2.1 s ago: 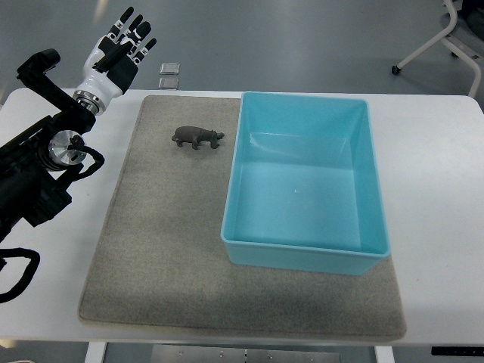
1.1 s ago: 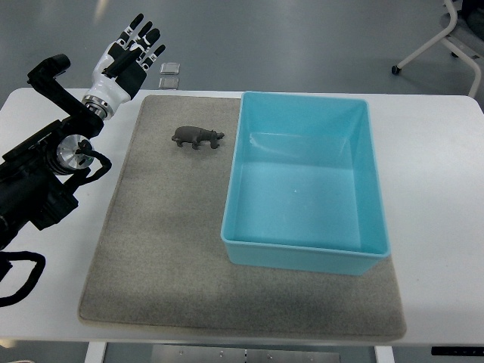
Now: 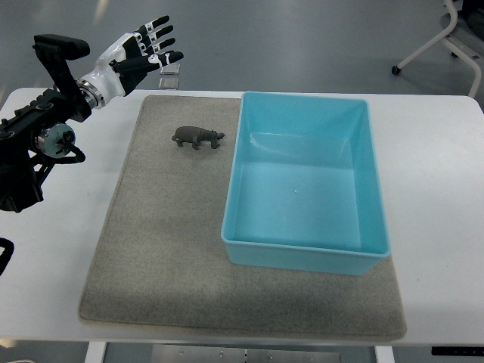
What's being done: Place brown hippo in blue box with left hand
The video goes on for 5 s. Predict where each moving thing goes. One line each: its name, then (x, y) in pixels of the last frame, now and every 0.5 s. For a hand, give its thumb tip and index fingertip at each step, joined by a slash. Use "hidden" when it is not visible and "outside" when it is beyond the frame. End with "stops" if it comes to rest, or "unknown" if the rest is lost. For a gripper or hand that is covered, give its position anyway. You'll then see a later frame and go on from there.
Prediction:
brown toy hippo: (197, 137) (197, 137) (197, 137) (197, 137) (197, 137) (197, 137) (197, 137) (196, 139) (195, 143) (194, 138) (201, 106)
black and white robot hand: (181, 55)/(168, 18) (200, 104)/(206, 49) (186, 132)/(209, 79) (181, 145)/(211, 98) (183, 154)/(215, 109) (183, 160)/(214, 116) (184, 163)/(214, 122) (187, 162)/(212, 132) (192, 160)/(209, 138) (193, 152)/(209, 132) (201, 122)/(217, 101)

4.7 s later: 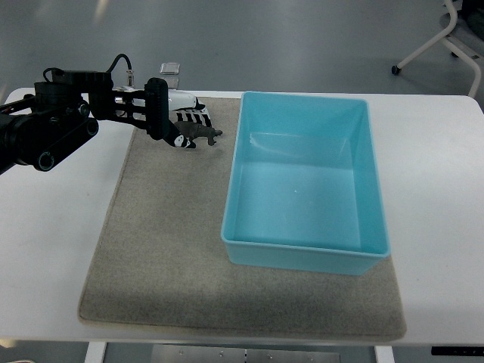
brown toy hippo: (195, 132) (205, 90) (237, 87) (263, 96) (284, 120) (298, 149) (298, 171) (297, 193) stops
black and white robot hand: (194, 146)/(210, 126) (205, 107)/(221, 85) (235, 105)/(254, 81) (259, 115)/(282, 91) (278, 138)/(303, 115) (292, 164)/(317, 141) (290, 167)/(323, 135) (289, 168)/(328, 128) (261, 132)/(291, 88) (232, 95)/(244, 38) (203, 57)/(190, 7)

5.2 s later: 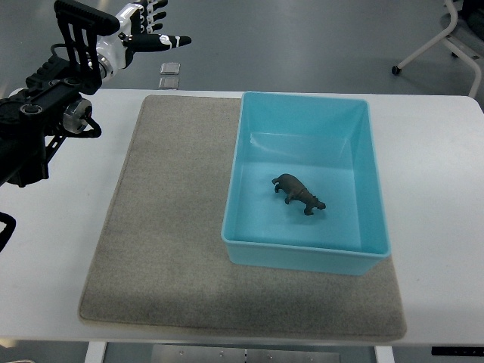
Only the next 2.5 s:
black and white robot hand: (190, 40)/(166, 0) (176, 37)/(148, 8) (173, 34)/(152, 12) (169, 31)/(157, 15) stops

